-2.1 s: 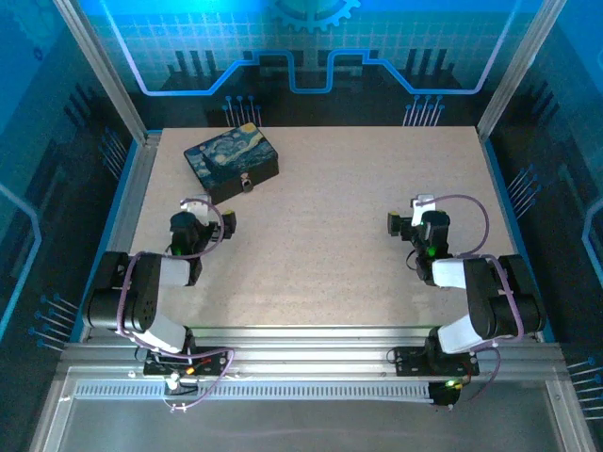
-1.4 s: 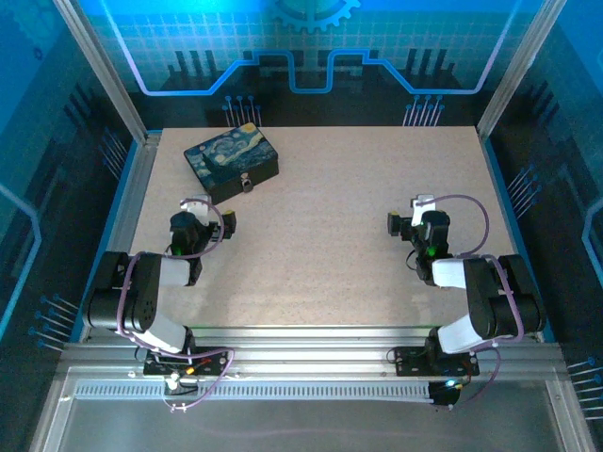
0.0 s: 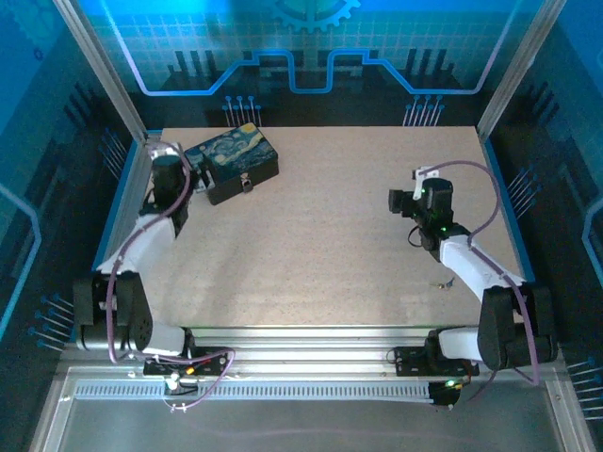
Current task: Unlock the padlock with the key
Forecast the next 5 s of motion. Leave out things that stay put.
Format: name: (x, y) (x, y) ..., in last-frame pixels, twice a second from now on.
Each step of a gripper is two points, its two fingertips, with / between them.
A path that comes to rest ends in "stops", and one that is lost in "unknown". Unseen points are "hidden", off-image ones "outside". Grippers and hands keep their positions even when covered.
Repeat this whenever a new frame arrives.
starry night patterned box: (232, 164) (232, 164) (232, 164) (247, 164) (276, 171) (291, 179) (314, 189) stops
small metal padlock: (247, 185) (247, 185) (248, 185) (258, 187) (281, 197) (295, 205) (318, 218) stops
robot's left gripper: (173, 175)/(205, 165) (181, 170)/(206, 156) (193, 174)/(216, 163) (209, 171)/(230, 166) (235, 172)/(256, 171) (249, 183)/(270, 180) (273, 193)/(294, 190) (269, 205)/(292, 198) (264, 204)/(288, 198) (260, 202)/(285, 196) (259, 199)/(284, 194)
robot's right gripper: (397, 192)/(427, 191) (358, 217)/(382, 212) (352, 221)/(374, 216) (351, 223)/(372, 218) (366, 222)/(388, 221) (405, 223)/(426, 230) (428, 237)/(447, 249) (449, 252)/(465, 266) (444, 272)/(458, 285) (441, 277)/(449, 286) (441, 276)/(444, 280)

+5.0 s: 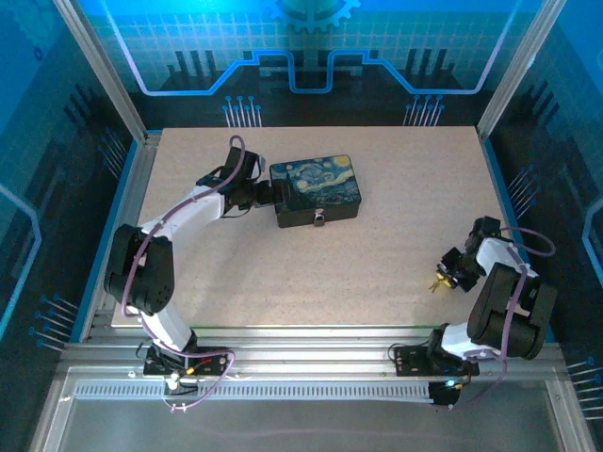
small keys on a ring: (438, 284) (394, 251) (355, 226) (342, 232) (351, 249) (355, 264) stops
robot's left gripper: (259, 199)/(284, 194) (269, 197)/(293, 192) (297, 197)/(313, 193) (305, 214)/(313, 210) (294, 218)/(306, 214) (285, 213)/(299, 209) stops
robot's right gripper: (441, 276)/(444, 279) (424, 246)/(424, 246) (350, 220)/(351, 220) (340, 219)/(341, 219) (353, 247)/(355, 247) (364, 254)/(371, 255) (355, 264)/(367, 264) (358, 268)/(367, 268) (358, 267)/(366, 267) (357, 267)/(365, 268) (357, 267)/(361, 267)

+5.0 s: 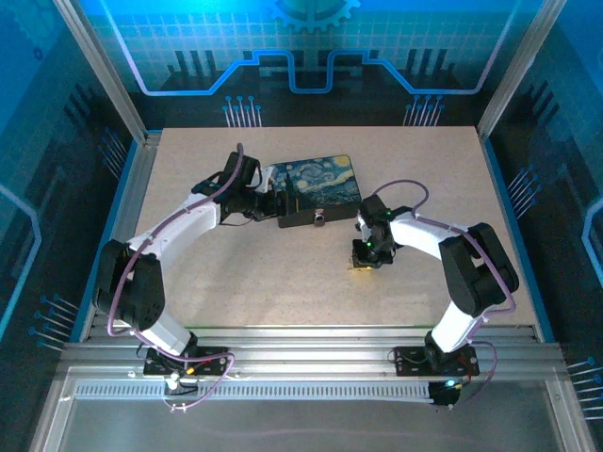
small keys on a ring: (356, 266) (343, 262) (337, 252) (335, 248) (333, 247) (333, 246) (333, 246) (335, 245) stops
robot's left gripper: (280, 212)/(296, 209) (287, 226)/(302, 224) (304, 235)/(317, 232) (316, 237)/(325, 234) (319, 240)/(326, 238) (323, 244)/(328, 243) (327, 243)/(328, 243) (329, 239)/(329, 239) stops
robot's right gripper: (357, 267)/(361, 267) (348, 261)/(349, 261) (343, 251)/(343, 251) (339, 247)/(339, 247) (336, 245)/(337, 245) (335, 244)/(336, 244) (335, 246)/(337, 246) (337, 239)/(346, 239) (336, 238)/(341, 238) stops

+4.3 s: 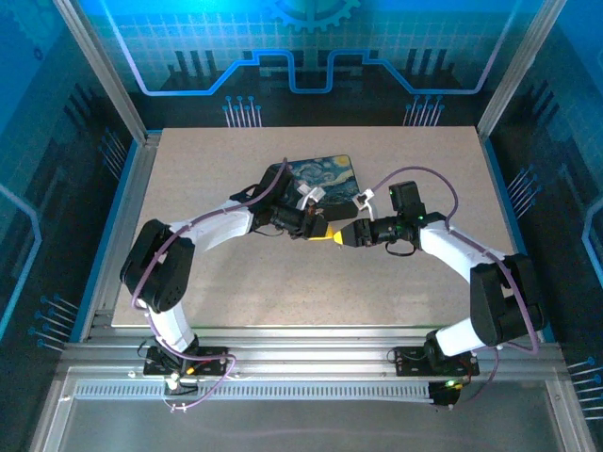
small keys on a ring: (336, 241) (337, 241) (337, 242) (339, 241) (345, 237) (352, 233) (362, 227) (366, 224) stops
robot's left gripper: (332, 235)/(332, 235) (332, 236)/(332, 236) (332, 236)/(332, 236) (331, 237)/(331, 237) (325, 236)/(332, 234) (313, 231)/(328, 230) (313, 225)/(333, 224) (307, 226)/(325, 225) (310, 223)/(326, 222) (315, 218)/(330, 216) (312, 220)/(325, 218)
robot's right gripper: (335, 238)/(340, 237) (337, 240)/(338, 239) (337, 239)/(338, 239) (338, 240)/(338, 240) (345, 238)/(345, 238) (355, 232)/(355, 232) (365, 227)/(365, 227) (372, 221)/(372, 221) stops

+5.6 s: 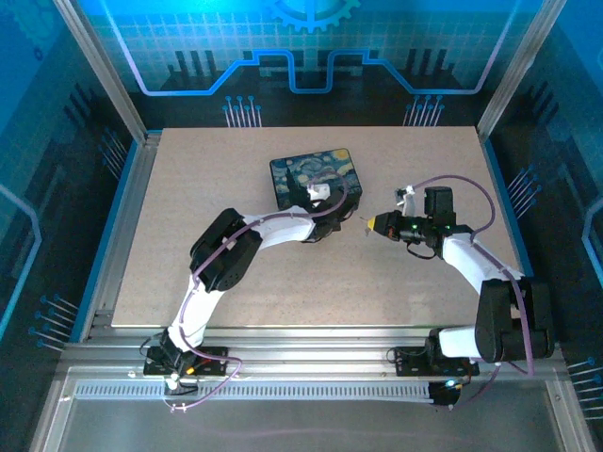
starry night patterned box: (316, 186) (316, 190) (314, 192) (316, 193) (320, 195) (324, 197) (325, 198) (325, 198) (325, 198) (314, 198) (292, 203)
small metal padlock: hidden hidden hidden (320, 205) (327, 211) (339, 220) (346, 221) (345, 221) (345, 221) (335, 222) (317, 223)
small keys on a ring: (367, 225) (366, 227) (359, 234) (353, 234) (351, 229) (349, 222) (363, 219) (379, 221) (378, 225) (375, 224) (371, 224)
robot's left gripper: (315, 217)/(323, 217) (312, 223)/(320, 222) (313, 230)/(321, 229) (314, 213)/(320, 210) (321, 210)/(326, 205) (325, 202)/(325, 202) (304, 206)/(317, 200) (325, 203)/(340, 212) (304, 199)/(318, 208) (292, 198)/(306, 204) (263, 208)/(278, 211)
robot's right gripper: (370, 224)/(371, 224) (370, 225)/(370, 226) (366, 232)/(366, 232) (357, 237)/(357, 237) (352, 227)/(353, 227) (349, 218)/(349, 217) (367, 217)/(367, 217) (381, 220)/(382, 220) (381, 224)/(381, 224) (377, 221)/(378, 221) (374, 222)/(375, 222)

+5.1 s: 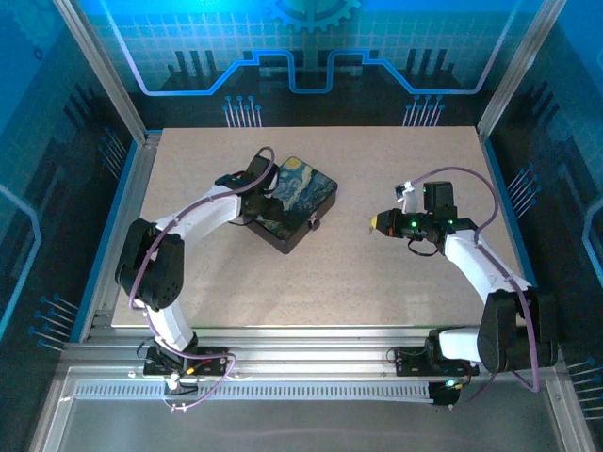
starry night patterned box: (287, 204) (281, 208) (281, 208) (281, 208) (281, 208) (283, 209) (287, 212) (291, 215) (290, 220) (284, 226) (282, 226)
small metal padlock: (314, 223) (309, 225) (309, 225) hidden hidden hidden hidden hidden hidden (303, 204) (302, 202)
small keys on a ring: (370, 224) (376, 222) (390, 221) (407, 218) (407, 215) (404, 213) (402, 211) (400, 209) (390, 210) (375, 213) (364, 214)
robot's left gripper: (260, 212)/(275, 214) (306, 197)/(319, 209) (330, 199)/(327, 217) (327, 224)/(319, 239) (319, 218)/(310, 233) (313, 218)/(306, 231) (311, 225)/(307, 232) (320, 222)/(317, 230) (331, 206)/(329, 215) (309, 208)/(309, 217) (297, 197)/(299, 205)
robot's right gripper: (374, 222)/(374, 222) (380, 221)/(380, 221) (394, 220)/(394, 220) (413, 219)/(414, 219) (411, 215)/(411, 215) (403, 208)/(403, 208) (403, 208)/(403, 208) (403, 209)/(403, 209) (397, 207)/(397, 208) (381, 212)/(382, 212) (362, 213)/(362, 213)

